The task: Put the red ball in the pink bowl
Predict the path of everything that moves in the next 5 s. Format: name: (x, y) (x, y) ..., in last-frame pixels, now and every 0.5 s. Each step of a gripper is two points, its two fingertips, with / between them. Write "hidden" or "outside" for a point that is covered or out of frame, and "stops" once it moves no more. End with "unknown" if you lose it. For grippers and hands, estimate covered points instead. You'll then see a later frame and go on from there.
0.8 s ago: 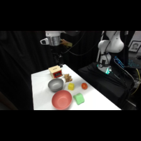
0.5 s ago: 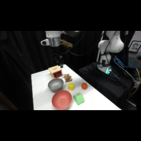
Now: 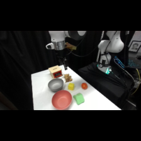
gripper: (62, 65)/(66, 69) (66, 68)/(70, 73) (71, 70)/(76, 75) (76, 73)/(81, 78) (79, 75)/(84, 80) (80, 77)/(85, 82) (80, 80)/(86, 85) (82, 82)/(88, 87) (83, 83)/(89, 88) (83, 86)/(86, 88) (82, 86)/(83, 87)

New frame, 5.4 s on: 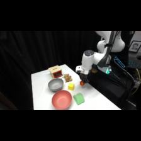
red ball: (83, 83) (83, 80) (81, 77) (79, 76) (73, 79) (66, 82) (60, 87) (58, 91) (60, 95) (63, 97) (62, 97)
gripper: (83, 83)/(83, 84) (83, 80)/(83, 80) (82, 77)/(83, 78) (79, 76)/(80, 76) (73, 78)/(74, 79) (67, 82)/(68, 83) (61, 87)/(61, 88) (60, 92)/(60, 93) (60, 94)/(61, 96) (61, 93)/(63, 100) (60, 91)/(64, 100)

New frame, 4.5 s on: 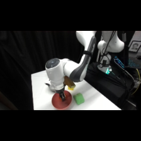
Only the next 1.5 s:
gripper: (61, 93)/(63, 100) (60, 91)/(64, 100) (61, 86)/(66, 95) (61, 81)/(66, 90)

